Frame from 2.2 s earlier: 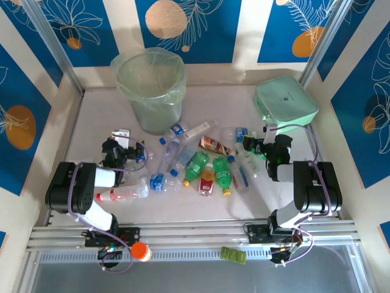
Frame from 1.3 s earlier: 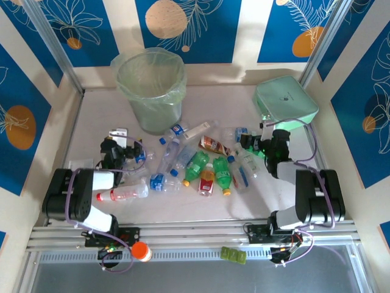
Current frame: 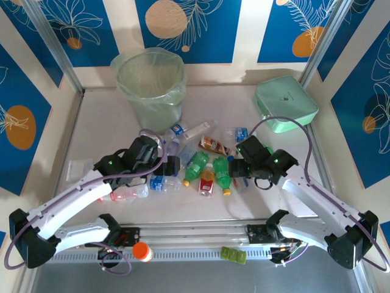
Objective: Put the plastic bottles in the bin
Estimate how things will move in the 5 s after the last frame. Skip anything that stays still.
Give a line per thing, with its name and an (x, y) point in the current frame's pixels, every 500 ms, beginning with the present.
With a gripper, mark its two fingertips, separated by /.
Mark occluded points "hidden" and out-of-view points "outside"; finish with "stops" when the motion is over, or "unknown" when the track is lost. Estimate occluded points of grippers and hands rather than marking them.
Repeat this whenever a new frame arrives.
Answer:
blue-capped bottle with red flower label: (238, 174) (238, 174) (238, 174) hidden hidden (235, 164) (206, 144) (201, 143) (193, 134) (179, 98) (163, 74)
robot's left gripper: (155, 162)/(176, 162) (157, 156)/(179, 155) (151, 160)/(172, 158) (167, 149)/(188, 151) (173, 143)/(192, 147) (163, 142)/(184, 145) (181, 142)/(195, 149) (193, 136)/(194, 146) (196, 138)/(197, 144) (184, 113)/(187, 115) (154, 67)/(162, 64)
robot's right gripper: (236, 169)/(255, 168) (235, 175)/(249, 176) (237, 181)/(252, 183) (231, 180)/(246, 180) (232, 179)/(243, 179) (229, 171)/(240, 171) (205, 155)/(212, 152) (198, 150)/(200, 147) (197, 152)/(199, 148) (207, 153)/(215, 146) (219, 147)/(232, 142)

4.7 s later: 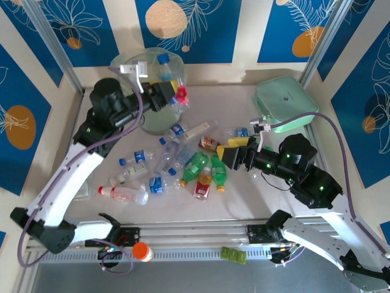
blue-capped bottle with red flower label: (173, 83) (156, 68) (155, 80) hidden hidden hidden hidden hidden hidden hidden hidden
white bottle with red cap: (124, 195) (124, 195) (124, 195) (124, 195) (124, 195) (124, 195) (124, 195) (124, 195) (122, 198) (120, 192) (121, 165)
robot's left gripper: (169, 83)/(175, 83) (149, 63)/(157, 59) (148, 77)/(155, 73) (148, 87)/(162, 79) (145, 80)/(159, 71) (110, 127)/(122, 113) (110, 192)/(118, 174) (115, 204)/(121, 187) (121, 206)/(126, 191) (122, 201)/(125, 190) (119, 170)/(124, 161)
robot's right gripper: (218, 147)/(229, 140) (215, 150)/(229, 146) (208, 155)/(222, 154) (208, 156)/(223, 155) (213, 153)/(228, 151) (214, 151)/(229, 149) (217, 149)/(233, 149) (218, 149)/(234, 151) (217, 150)/(233, 151) (216, 150)/(232, 152) (217, 142)/(234, 144)

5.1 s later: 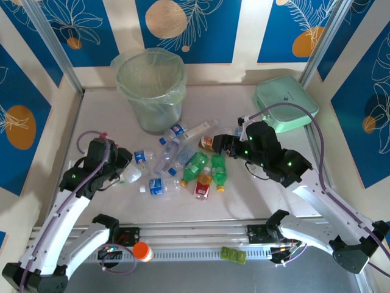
white bottle with red cap: (121, 159) (141, 130) (148, 94) (150, 69) (151, 75) (152, 81) (152, 85) hidden hidden hidden hidden
robot's left gripper: (121, 164)/(128, 155) (143, 139)/(150, 137) (149, 98)/(155, 95) (151, 72)/(156, 66) (155, 76)/(159, 70) (157, 82)/(161, 76) (156, 90)/(163, 78) (153, 85)/(162, 73) (145, 91)/(156, 81) (164, 143)/(177, 144) (157, 146)/(170, 150)
robot's right gripper: (215, 140)/(232, 142) (209, 141)/(224, 141) (212, 142)/(227, 140) (221, 145)/(237, 144) (222, 151)/(238, 149) (222, 151)/(239, 150) (222, 152)/(238, 150) (223, 154)/(240, 152) (221, 152)/(239, 150) (215, 161)/(233, 159) (213, 161)/(229, 159)

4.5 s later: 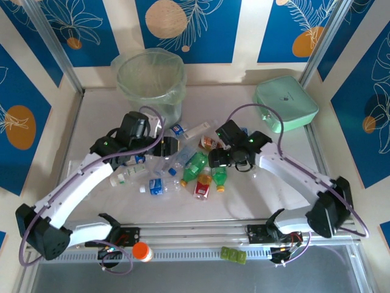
green bottle with yellow cap: (219, 171) (219, 171) (219, 171) (217, 162) (216, 153) (212, 145) (204, 145) (204, 143) (197, 131) (168, 79) (158, 71)
robot's left gripper: (164, 143)/(177, 144) (157, 146)/(170, 150) (155, 146)/(168, 149) (155, 146)/(169, 149) (158, 146)/(171, 150) (179, 138)/(186, 144) (198, 142)/(199, 152) (206, 146)/(205, 153) (199, 138)/(202, 145) (162, 82)/(172, 78) (147, 69)/(156, 62)
robot's right gripper: (215, 162)/(233, 160) (213, 161)/(229, 159) (214, 164)/(229, 163) (215, 164)/(226, 164) (215, 154)/(226, 154) (209, 134)/(217, 133) (203, 134)/(207, 130) (203, 133)/(208, 129) (207, 136)/(219, 128) (228, 129)/(247, 126) (230, 134)/(250, 133)

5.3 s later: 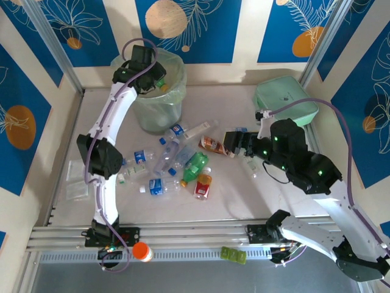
green bottle with yellow cap: (154, 73) (152, 85) (155, 89) hidden hidden hidden hidden hidden hidden hidden hidden
clear bottle with green neck band: (249, 162) (249, 162) (249, 162) (249, 162) (249, 162) (249, 162) (246, 162) (246, 162) (238, 156) (220, 151) (197, 159)
robot's left gripper: (151, 80)/(159, 72) (152, 92)/(161, 83) (152, 93)/(162, 81) (140, 74)/(151, 63) (148, 132)/(160, 131) (154, 146)/(165, 150) (151, 147)/(163, 153) (150, 147)/(163, 152) (149, 146)/(162, 152) (160, 144)/(171, 148) (187, 124)/(192, 126)
robot's right gripper: (227, 134)/(247, 133) (224, 134)/(244, 134) (223, 134)/(242, 135) (224, 137)/(244, 137) (232, 146)/(252, 151) (237, 156)/(258, 158) (236, 162)/(255, 161) (241, 164)/(253, 164) (241, 161)/(253, 161) (217, 149)/(226, 148) (198, 162)/(202, 158)

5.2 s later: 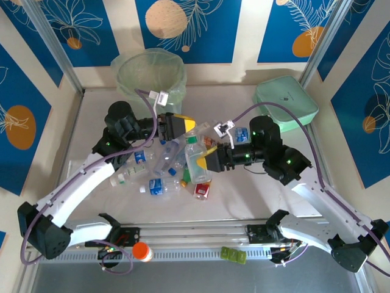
clear bottle with green neck band: (197, 159) (199, 157) (200, 156) (176, 111) (153, 65) (152, 67) (157, 80) hidden hidden hidden hidden
robot's left gripper: (194, 121)/(195, 124) (201, 130)/(201, 133) (202, 130)/(202, 133) (166, 79)/(170, 79) (134, 46)/(140, 42) (141, 65)/(147, 60) (151, 80)/(158, 74) (151, 80)/(159, 72) (145, 86)/(154, 77) (154, 130)/(166, 128) (153, 136)/(166, 135)
robot's right gripper: (198, 161)/(201, 157) (201, 158)/(203, 154) (202, 160)/(208, 152) (221, 148)/(232, 142) (225, 145)/(238, 142) (223, 144)/(237, 143) (222, 145)/(236, 145) (222, 144)/(237, 145) (225, 141)/(243, 141) (231, 143)/(253, 144) (247, 143)/(268, 145)

